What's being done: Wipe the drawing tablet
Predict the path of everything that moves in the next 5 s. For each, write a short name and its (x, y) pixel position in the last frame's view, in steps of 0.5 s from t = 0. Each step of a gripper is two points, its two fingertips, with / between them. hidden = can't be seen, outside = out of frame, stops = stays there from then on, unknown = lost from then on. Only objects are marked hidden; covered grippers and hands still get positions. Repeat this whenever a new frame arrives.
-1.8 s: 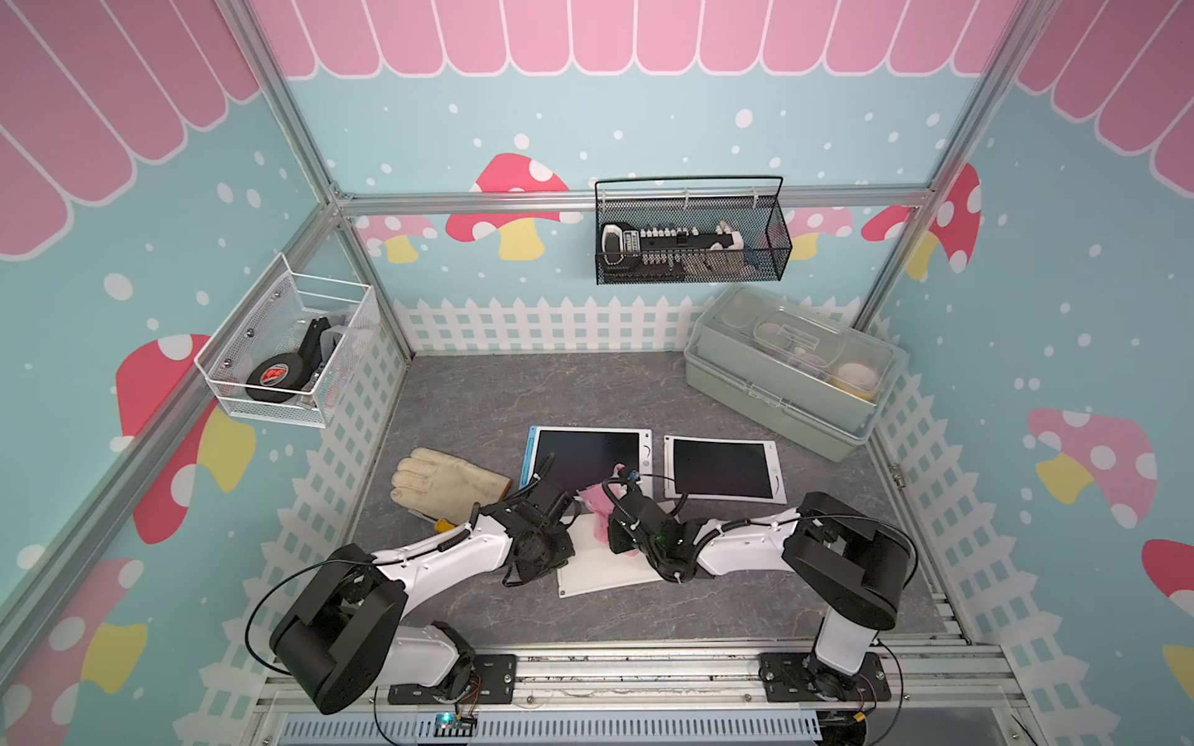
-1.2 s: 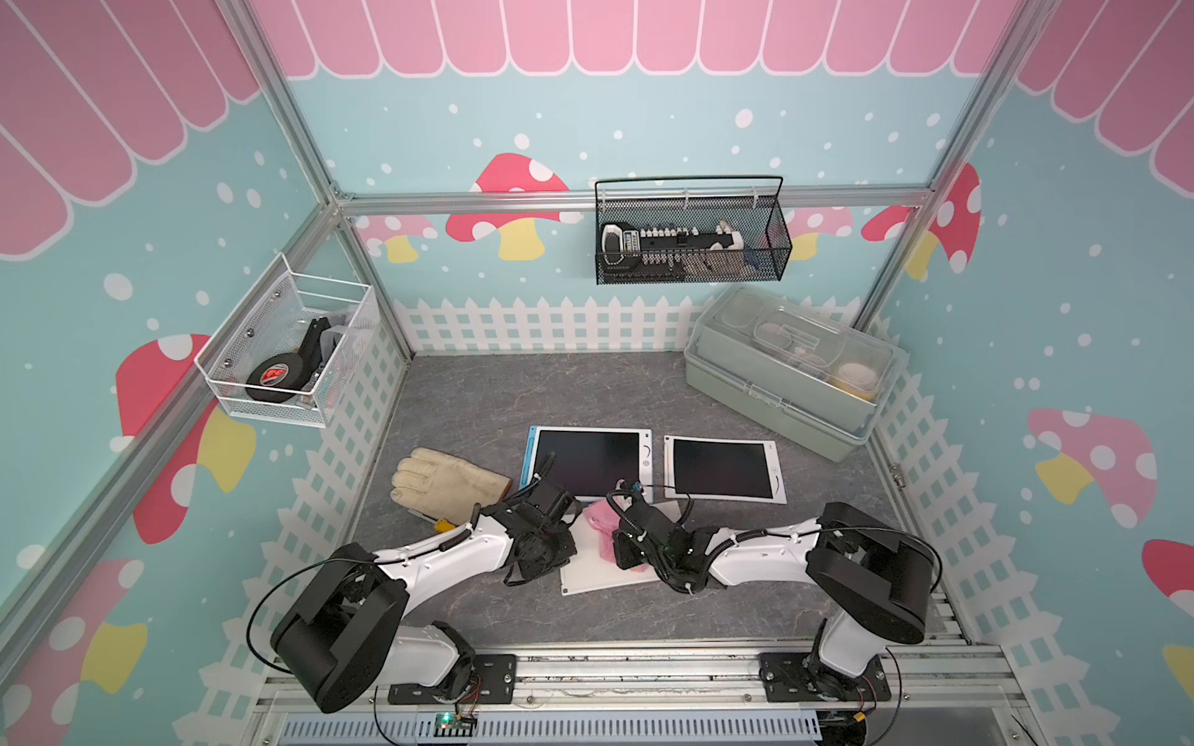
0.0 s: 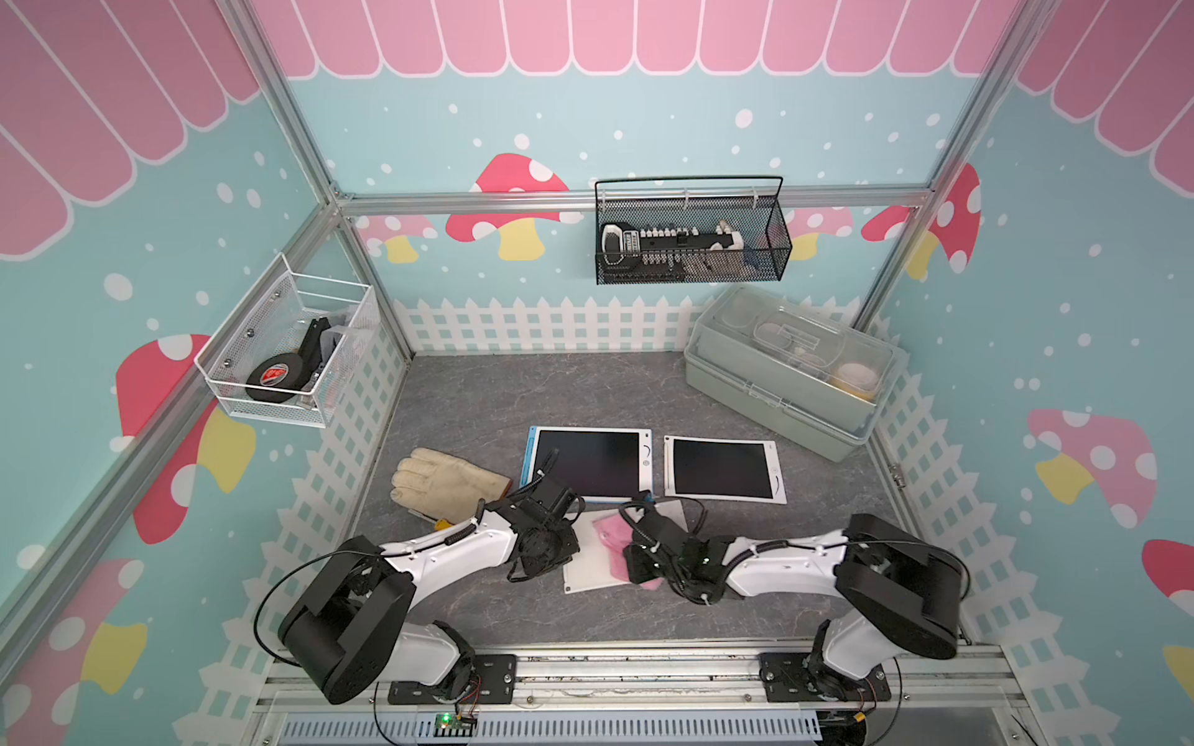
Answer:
pink cloth: (623, 548) (657, 537) (616, 517) (594, 513) (577, 508) (570, 502) (596, 500) (612, 500) (614, 501) (602, 506) (577, 508)
robot's left gripper: (564, 559)/(568, 557) (565, 558)/(569, 556) (565, 558)/(569, 556) (564, 558)/(568, 556) (565, 557)/(568, 555) (565, 556)/(568, 554) (564, 556)/(566, 555) (537, 540)/(550, 530) (560, 541)/(566, 536) (544, 577)/(559, 565) (559, 572)/(570, 564)
robot's right gripper: (626, 552)/(628, 551) (656, 537)/(658, 537) (613, 518)/(615, 518) (582, 517)/(584, 517) (571, 511)/(573, 511) (574, 503)/(576, 503) (597, 504)/(599, 504) (608, 504)/(610, 504) (616, 507)/(618, 507) (597, 501)/(599, 501) (574, 519)/(576, 518)

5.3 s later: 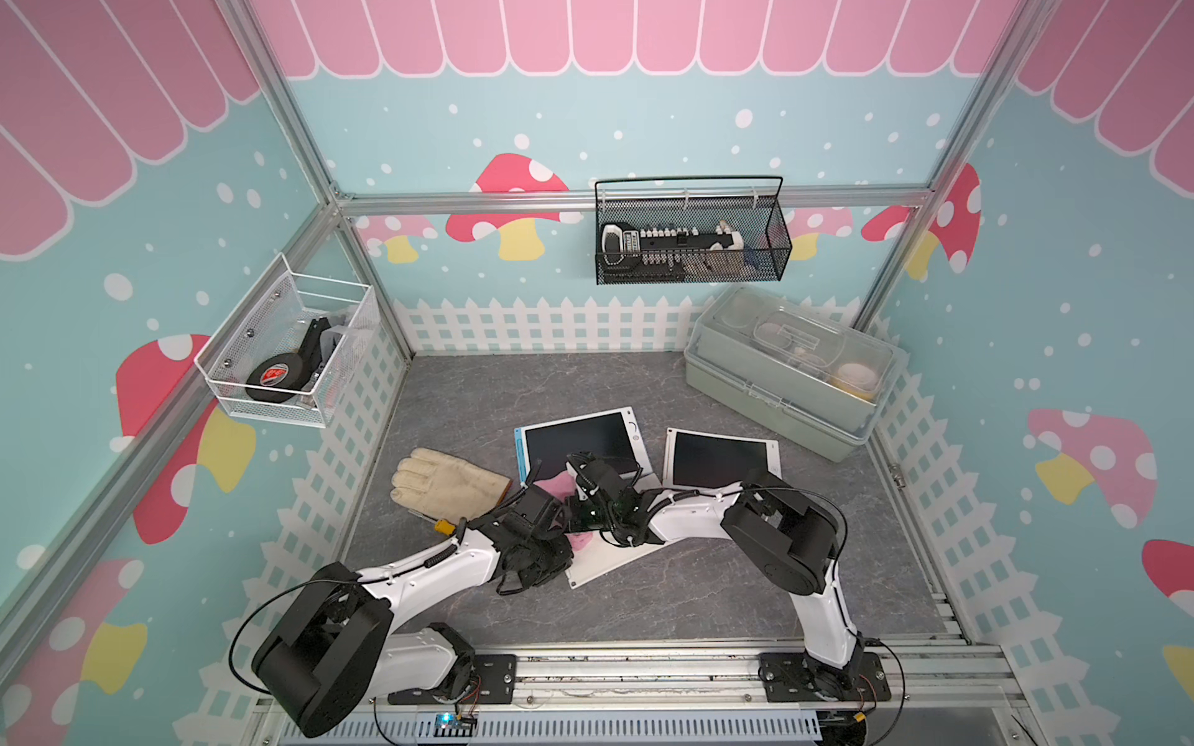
pink cloth: (565, 507) (530, 490) (533, 476) (574, 449) (582, 479) (572, 504) (557, 537) (561, 544) (566, 538) (632, 534) (717, 539)
plain white tablet: (612, 530) (591, 511) (587, 515) (584, 515) (584, 515) (585, 515) (594, 513) (601, 509) (600, 502) stops
blue-edged drawing tablet: (582, 451) (563, 431) stops
robot's left gripper: (563, 570)/(570, 565) (559, 568)/(564, 564) (544, 576)/(554, 570) (510, 515)/(522, 504) (516, 539)/(528, 529) (520, 538)/(530, 530) (526, 534)/(533, 528) (532, 530)/(537, 525) stops
robot's right gripper: (555, 514)/(558, 514) (516, 505)/(517, 506) (518, 493)/(519, 493) (574, 437)/(575, 437) (597, 486)/(600, 486) (591, 519)/(593, 518) (548, 549)/(550, 548) (577, 526)/(579, 525) (587, 513)/(589, 512) (657, 494)/(660, 495) (662, 503)/(664, 503)

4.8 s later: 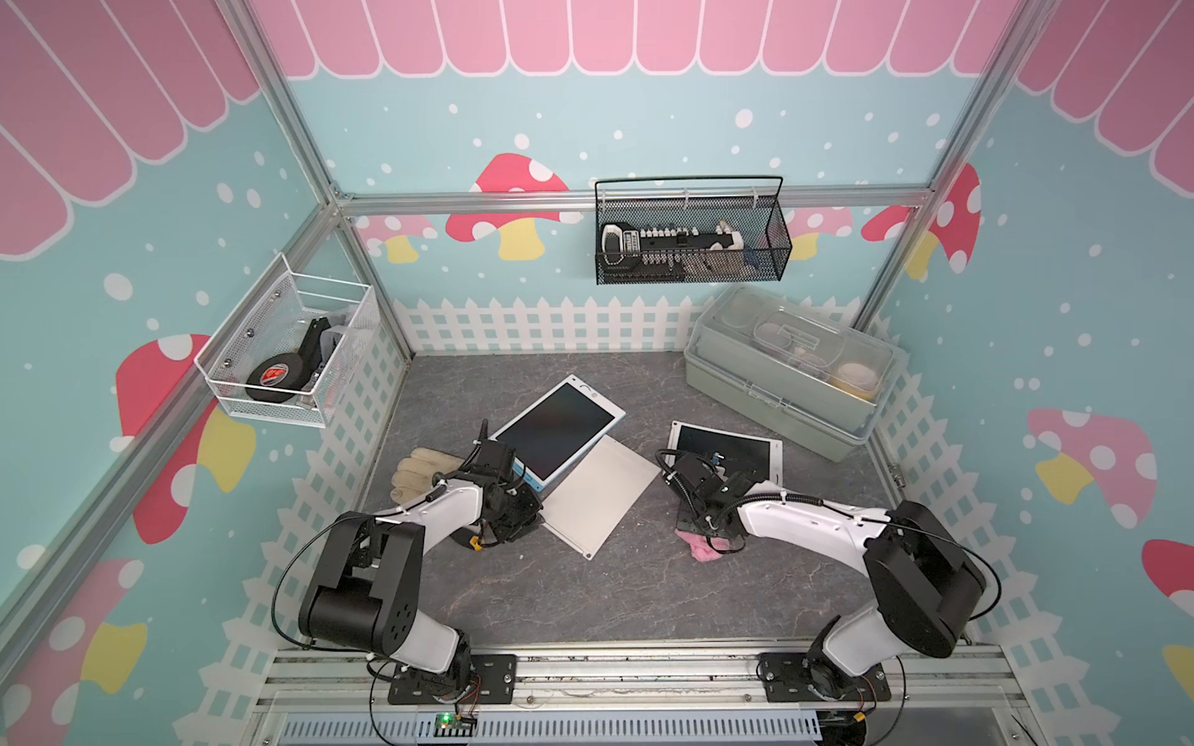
pink cloth: (703, 535) (738, 545) (760, 550) (772, 548) stops
white-framed black-screen tablet: (724, 459) (724, 459) (724, 459) (724, 459) (724, 459) (724, 459) (724, 459) (727, 457) (715, 463) (694, 477) (670, 509)
robot's left gripper: (538, 525)/(543, 521) (537, 527)/(545, 520) (541, 524)/(552, 516) (543, 501)/(566, 486) (636, 448)/(658, 436) (664, 444)/(685, 434) (668, 447)/(689, 436) (674, 445)/(694, 434) (673, 448)/(692, 436) (643, 484)/(662, 472) (619, 538)/(640, 527)
robot's right gripper: (698, 518)/(700, 518) (702, 514)/(705, 515) (764, 536)/(790, 550) (777, 482)/(816, 503) (773, 472)/(803, 491) (766, 476)/(792, 498) (764, 465)/(788, 486) (762, 463)/(785, 481) (759, 465)/(780, 481) (729, 472)/(749, 486) (704, 496)/(726, 506)

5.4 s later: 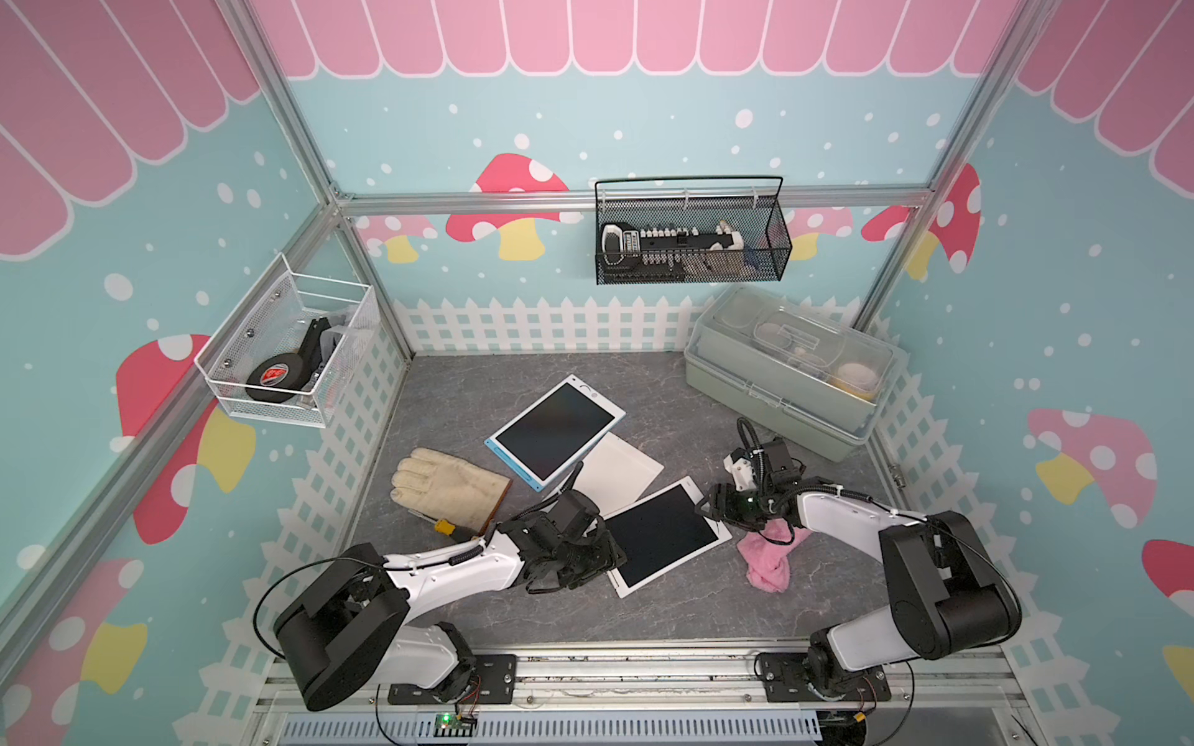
plain white tablet: (599, 492) (599, 492) (605, 487) (642, 470) (670, 456) stops
white-framed black-screen tablet: (659, 535) (659, 535) (659, 535) (664, 521) (667, 509) (663, 507) (657, 507) (633, 515) (618, 522) (608, 524) (610, 528)
robot's left gripper: (600, 571)/(625, 559) (541, 545)/(569, 522) (562, 527)/(589, 508) (592, 489)/(619, 474) (621, 461)/(648, 449) (587, 490)/(617, 476) (589, 507)/(618, 492) (567, 541)/(595, 523) (565, 554)/(592, 534) (554, 547)/(583, 527) (545, 515)/(575, 499)
robot's right gripper: (697, 509)/(720, 517) (708, 506)/(734, 512) (706, 510)/(732, 517) (703, 506)/(728, 513) (705, 508)/(730, 515) (702, 502)/(727, 509) (690, 503)/(714, 508) (667, 530)/(692, 532) (659, 533)/(684, 536) (658, 546)/(685, 546) (657, 525)/(683, 527)

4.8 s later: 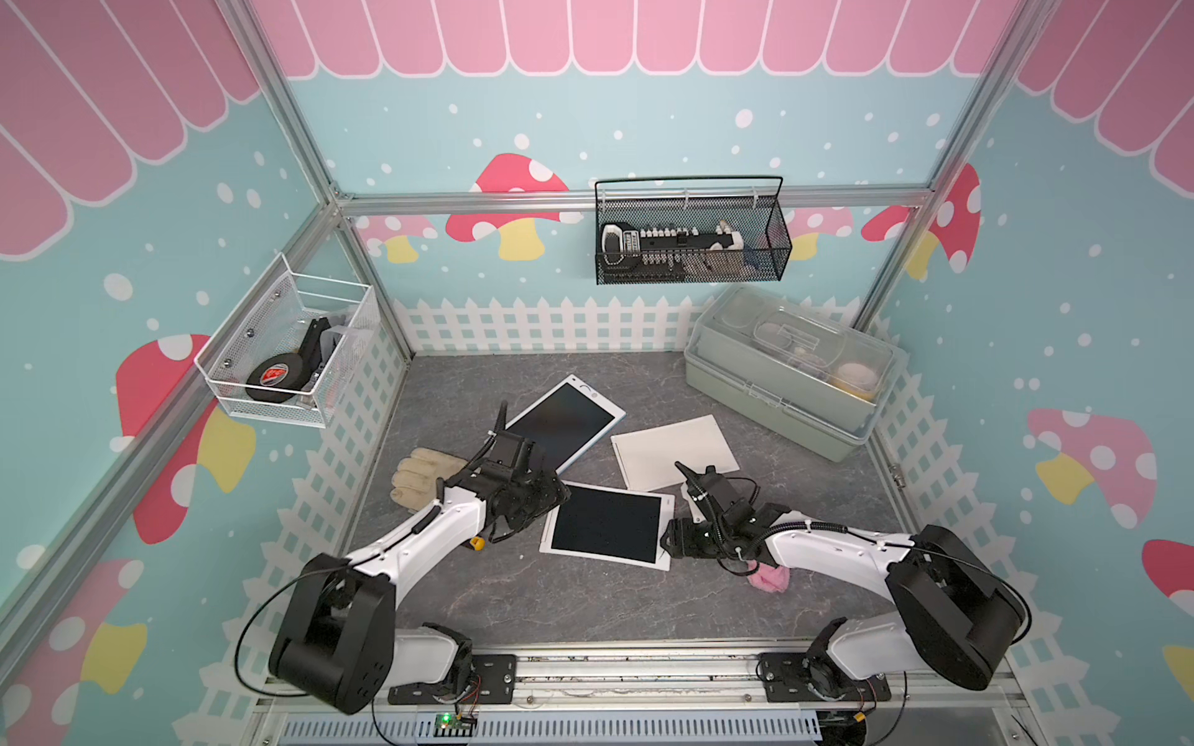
pink cloth: (772, 548) (772, 548) (772, 548) (772, 548) (770, 550) (713, 522) (666, 517) (622, 517) (637, 515) (661, 513) (653, 515)
robot's left gripper: (540, 511)/(569, 492) (550, 516)/(579, 501) (550, 545)/(579, 529) (544, 540)/(576, 524) (546, 550)/(576, 536) (548, 546)/(562, 541) (548, 545)/(558, 542) (551, 546)/(557, 544) (556, 543)/(559, 542) stops
robot's right gripper: (663, 542)/(690, 543) (647, 517)/(672, 519) (649, 522)/(673, 524) (733, 508)/(771, 515) (772, 541)/(783, 545) (719, 496)/(721, 496) (672, 494)/(673, 494) (622, 504)/(624, 504) (650, 503)/(651, 503) (626, 502)/(627, 502) (658, 502)/(659, 501)

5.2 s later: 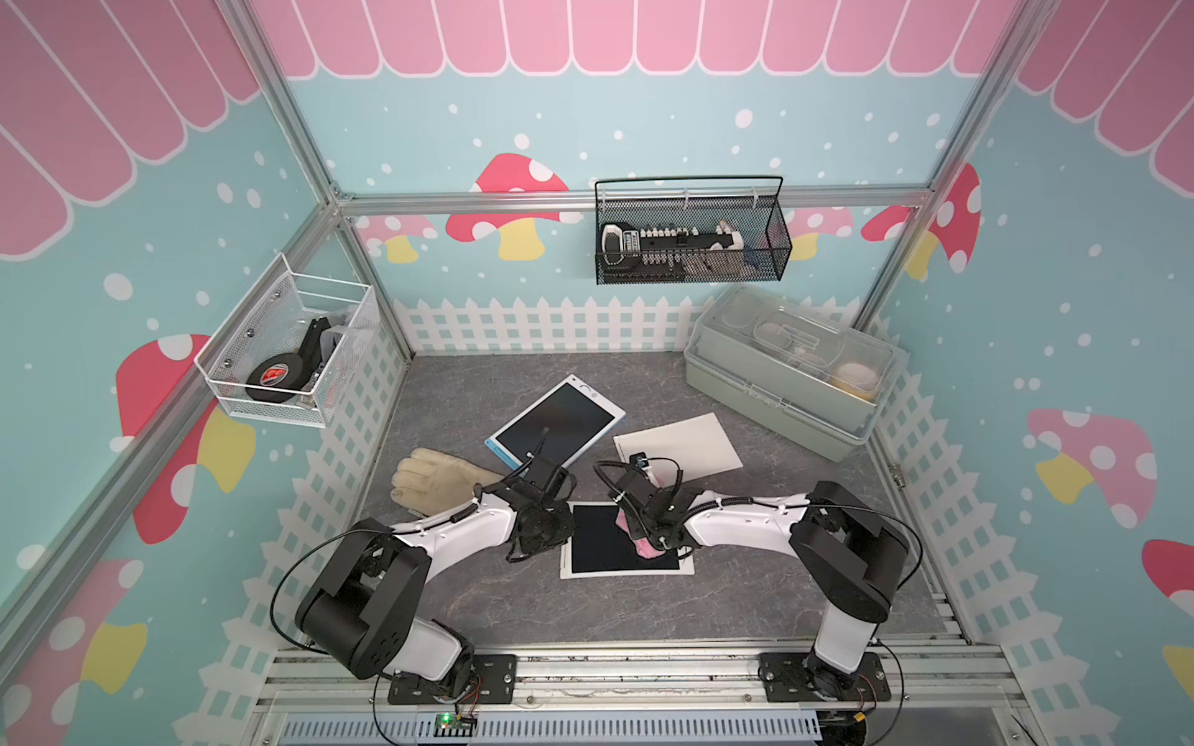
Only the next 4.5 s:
pink cloth: (644, 518) (673, 532) (694, 544) (669, 542) (667, 545) (688, 551) (700, 553) (686, 550) (672, 548) (659, 546)
robot's right gripper: (647, 508)/(648, 507) (646, 525)/(648, 524) (688, 536)/(690, 535) (711, 540)/(713, 540) (691, 538)/(692, 537) (649, 544)/(651, 543) (683, 540)/(684, 540) (684, 537)/(686, 536) (680, 526)/(681, 526) (617, 543)/(618, 542)

